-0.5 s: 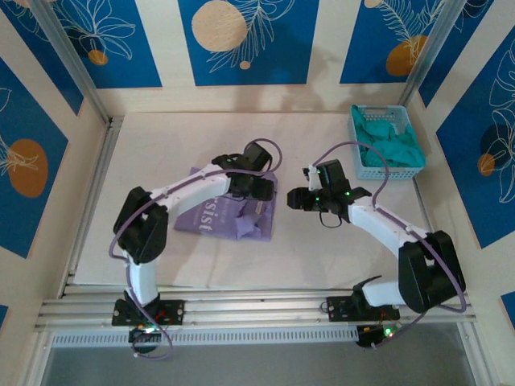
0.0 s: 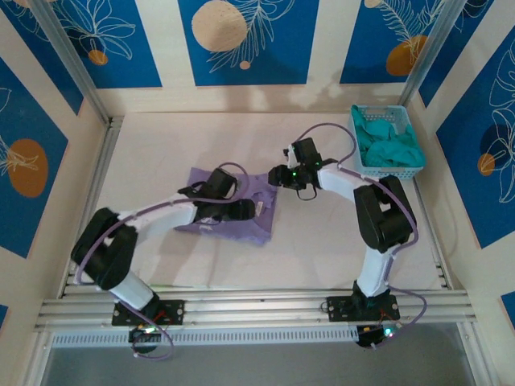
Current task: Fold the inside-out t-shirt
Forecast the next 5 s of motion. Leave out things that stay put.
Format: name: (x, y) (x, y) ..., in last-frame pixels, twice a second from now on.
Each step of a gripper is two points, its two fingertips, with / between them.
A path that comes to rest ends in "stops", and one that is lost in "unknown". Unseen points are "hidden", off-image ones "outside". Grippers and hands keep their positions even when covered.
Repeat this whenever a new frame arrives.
purple t-shirt: (229, 205) (233, 210) (237, 215) (241, 219) (241, 219) (241, 219) (241, 204) (243, 189) (245, 186) (248, 184) (254, 180)
robot's left gripper: (234, 213)/(252, 212) (220, 188)/(236, 185) (197, 203)/(212, 196) (234, 241)/(250, 242) (209, 177)/(227, 174) (213, 177)/(230, 176) (221, 180)/(222, 180) (220, 134)/(220, 134) (218, 130)/(218, 130) (217, 180)/(217, 180) (220, 158)/(230, 156)
robot's right gripper: (270, 180)/(282, 181) (265, 204)/(277, 204) (255, 229)/(266, 230) (256, 168)/(267, 169) (273, 179)/(291, 181) (266, 185)/(280, 187) (265, 185)/(267, 185) (270, 133)/(271, 134) (271, 130)/(273, 130) (268, 183)/(269, 182) (279, 170)/(287, 171)

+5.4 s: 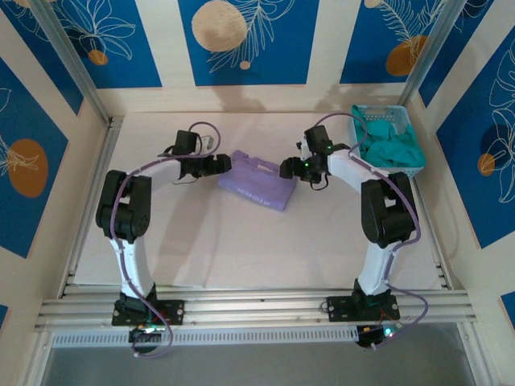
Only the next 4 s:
purple t-shirt: (258, 180) (258, 180) (238, 177) (219, 173) (195, 170) (156, 166) (141, 165) stops
robot's left gripper: (212, 169)/(229, 165) (221, 173)/(235, 170) (228, 179)/(232, 178) (228, 178)/(228, 178) (155, 163)/(155, 163) (105, 159)/(125, 157) (121, 198)/(149, 186) (133, 198)/(161, 192) (148, 187)/(176, 186)
robot's right gripper: (283, 175)/(301, 178) (276, 183)/(291, 189) (275, 180)/(280, 183) (281, 172)/(294, 178) (293, 172)/(308, 176) (299, 178)/(320, 181) (318, 180)/(348, 179) (327, 182)/(355, 181) (328, 180)/(354, 181)

